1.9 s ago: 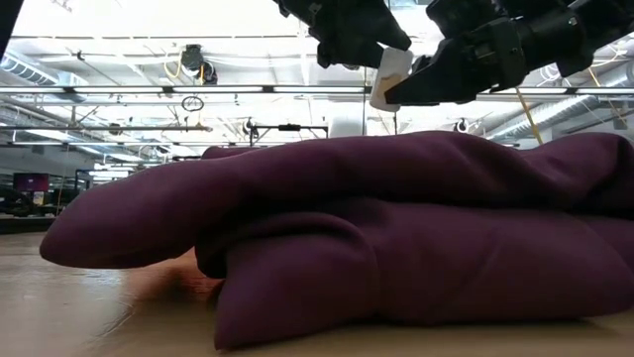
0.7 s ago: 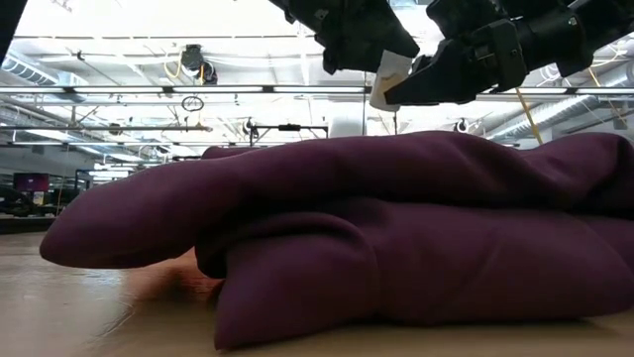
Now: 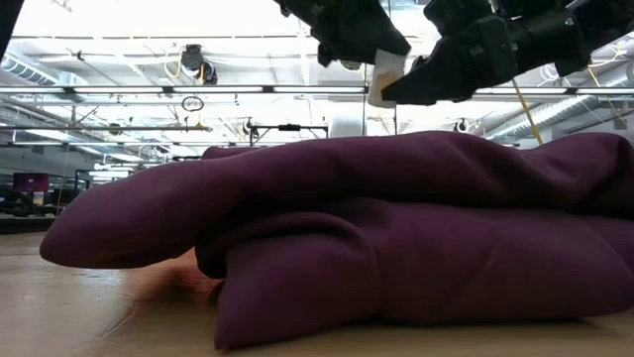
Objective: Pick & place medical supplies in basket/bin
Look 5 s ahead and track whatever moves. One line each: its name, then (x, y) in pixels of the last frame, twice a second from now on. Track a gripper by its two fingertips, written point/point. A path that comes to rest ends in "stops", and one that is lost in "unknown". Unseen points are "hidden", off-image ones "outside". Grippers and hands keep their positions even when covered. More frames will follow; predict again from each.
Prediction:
adhesive bandage in white wrapper: (386, 78) (328, 38) (242, 130) hidden hidden hidden hidden hidden hidden hidden hidden
robot's left gripper: (399, 61)/(406, 51) (338, 28)/(345, 17) (250, 117)/(258, 110) (224, 167)/(234, 163) (217, 199)/(227, 198) (216, 199)/(234, 197) (225, 170)/(249, 157) (239, 100)/(254, 71) (272, 57)/(291, 24) (288, 55)/(310, 23) (288, 55)/(310, 24)
robot's right gripper: (384, 96)/(379, 100) (389, 76)/(382, 86) (391, 47)/(383, 63) (397, 43)/(386, 61) (399, 36)/(387, 56) (402, 46)/(389, 64) (453, 89)/(441, 96) (494, 196)/(486, 193) (481, 212)/(474, 208) (459, 219)/(453, 216) (443, 233)/(439, 227)

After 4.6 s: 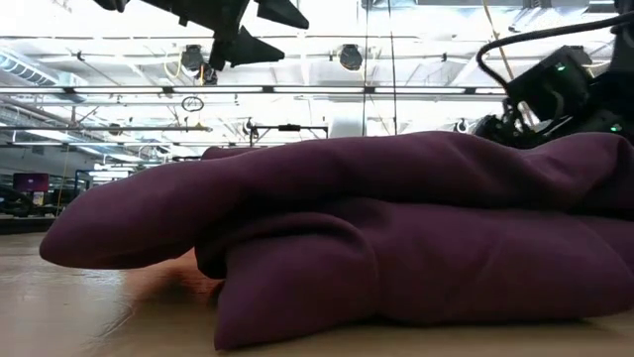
small white packet: hidden hidden hidden hidden (379, 150) (381, 143) (376, 136) (346, 118) (301, 93) hidden hidden
robot's left gripper: (288, 55)/(310, 24) (288, 55)/(310, 24) (289, 59)/(311, 25) (311, 101)/(335, 70) (365, 123)/(396, 103) (363, 135)/(390, 121) (366, 136)/(391, 122) (376, 129)/(388, 122) (319, 77)/(329, 71) (259, 152)/(269, 147) (251, 187)/(261, 184)
robot's right gripper: (452, 223)/(447, 219) (442, 232)/(439, 226) (429, 218)/(428, 215) (385, 187)/(383, 184) (376, 177)/(375, 174) (379, 173)/(375, 168) (371, 157)/(368, 153) (372, 158)/(369, 155) (381, 154)/(378, 155) (386, 111)/(382, 118) (385, 110)/(382, 117)

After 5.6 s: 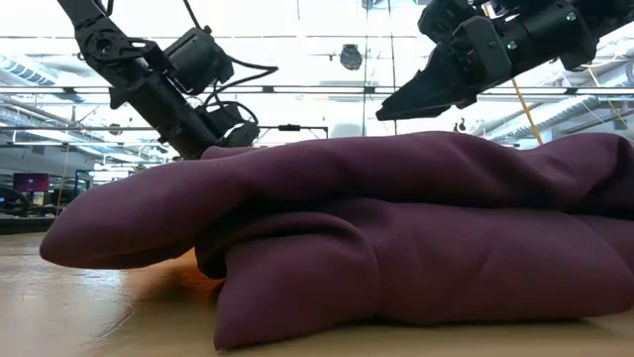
robot's left gripper: (247, 196)/(258, 194) (243, 198)/(263, 193) (251, 154)/(274, 136) (239, 33)/outside (227, 9)/outside stops
robot's right gripper: (385, 109)/(381, 116) (384, 108)/(381, 116) (387, 114)/(384, 120) (422, 67)/(409, 84) outside outside outside outside outside outside outside

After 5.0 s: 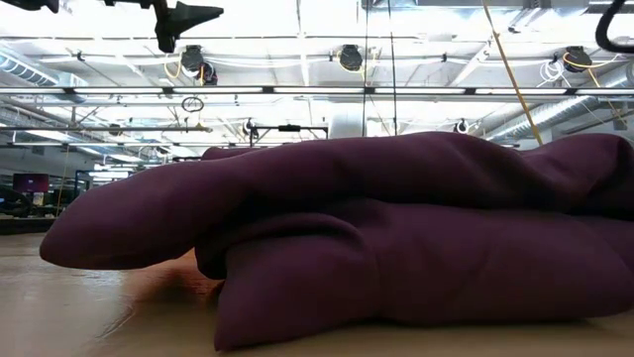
pink bandage roll: hidden hidden hidden (443, 36) (409, 46) (393, 39) (378, 37) (373, 39) (372, 39) (371, 39) (361, 11)
robot's left gripper: (227, 9)/outside (227, 9)/outside (227, 9)/outside (227, 9)/outside (226, 14)/outside (272, 22)/outside (360, 49)/(370, 0) (373, 48)/(391, 1) (379, 32)/(383, 22) (373, 20)/(377, 13) outside
robot's right gripper: outside outside (566, 109)/(566, 112) (439, 38)/(438, 43) (407, 46)/(406, 51) (389, 31)/(389, 37) (372, 50)/(372, 55) (374, 42)/(372, 48) (378, 52)/(376, 59) (426, 71)/(424, 88) (422, 18)/(418, 41)

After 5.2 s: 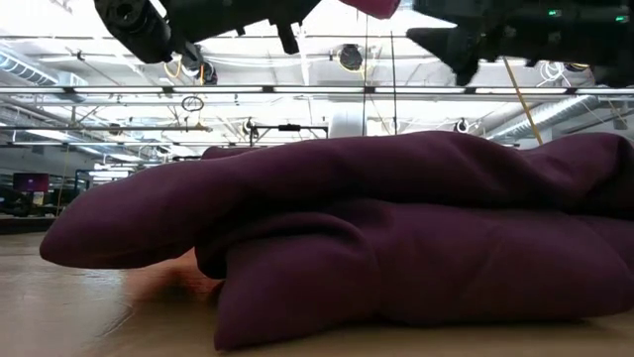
pink bandage roll: (357, 0) (357, 0) (347, 0) (347, 13) (348, 26) (349, 37) hidden hidden hidden hidden hidden
robot's left gripper: outside outside outside outside (354, 46)/(361, 7) (333, 47)/(335, 40) (240, 75)/(238, 72) (224, 191)/(221, 192) (225, 202)/(222, 206) (228, 194)/(224, 205) (253, 95)/(257, 89)
robot's right gripper: (413, 8)/(408, 33) outside/(377, 2) outside (380, 46)/(378, 50) (385, 28)/(381, 33) (384, 33)/(379, 42) (408, 28)/(396, 48) (406, 35)/(396, 51) (406, 37)/(397, 53) (408, 41)/(398, 57) (529, 81)/(515, 95)

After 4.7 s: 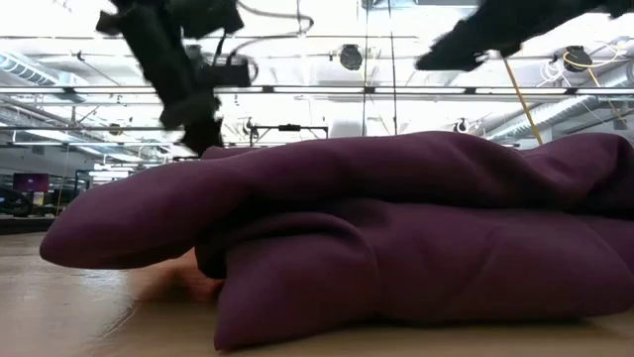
tan bandage roll: hidden hidden hidden hidden hidden (485, 94) (426, 90) (396, 89) (390, 83) (387, 21) (385, 3)
folded purple cloth: (365, 230) (365, 230) (364, 230) (359, 230) (342, 229) stops
robot's left gripper: (231, 172)/(231, 180) (260, 78)/(265, 71) (259, 79)/(266, 69) (259, 79)/(268, 67) (262, 77)/(273, 60) (338, 42)/(345, 6) (379, 68)/(387, 30) (377, 75)/(386, 39) (375, 76)/(377, 71) (373, 17)/(374, 12) outside
robot's right gripper: (428, 51)/(417, 64) (602, 147)/(583, 157) outside/(622, 228) outside/(619, 231) (606, 207)/(600, 208) (496, 97)/(491, 98) (440, 100)/(437, 100) (408, 104)/(406, 104) (408, 105)/(406, 105) (459, 93)/(452, 96) (441, 36)/(436, 49)

